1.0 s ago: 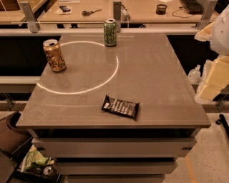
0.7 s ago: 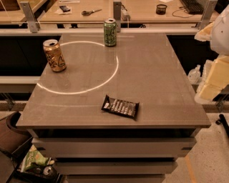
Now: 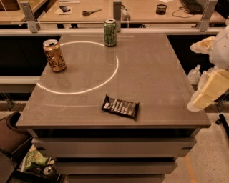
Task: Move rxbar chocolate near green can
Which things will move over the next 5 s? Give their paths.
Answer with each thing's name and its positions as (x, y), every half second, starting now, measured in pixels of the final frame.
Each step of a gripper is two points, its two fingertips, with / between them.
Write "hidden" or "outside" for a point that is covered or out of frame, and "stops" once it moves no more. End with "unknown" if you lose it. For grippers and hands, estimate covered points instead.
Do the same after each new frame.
robot gripper with yellow fingers: (190, 108)/(191, 48) (176, 112)/(183, 57) (159, 114)/(170, 62) (144, 117)/(156, 67) (133, 119)/(147, 71) (126, 120)/(141, 75) (123, 121)/(140, 79) (122, 122)/(139, 83) (121, 125)/(141, 86) (120, 119)/(138, 88) (120, 113)/(132, 92)

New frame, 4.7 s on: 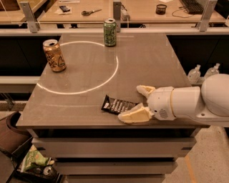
black chocolate RXBAR: (120, 108) (120, 106) (120, 105) (120, 105) (120, 105) (132, 83) (141, 64) (143, 49) (141, 38) (136, 31) (130, 35)
robot gripper with yellow fingers: (120, 117)/(138, 88) (120, 112)/(129, 94) (120, 110)/(126, 96) (120, 110)/(126, 96) (120, 110)/(126, 96) (132, 87)/(138, 76) (141, 67)/(148, 58) (143, 52)/(152, 44) (141, 40)/(150, 33) (136, 33)/(145, 27) (130, 37)/(138, 32)

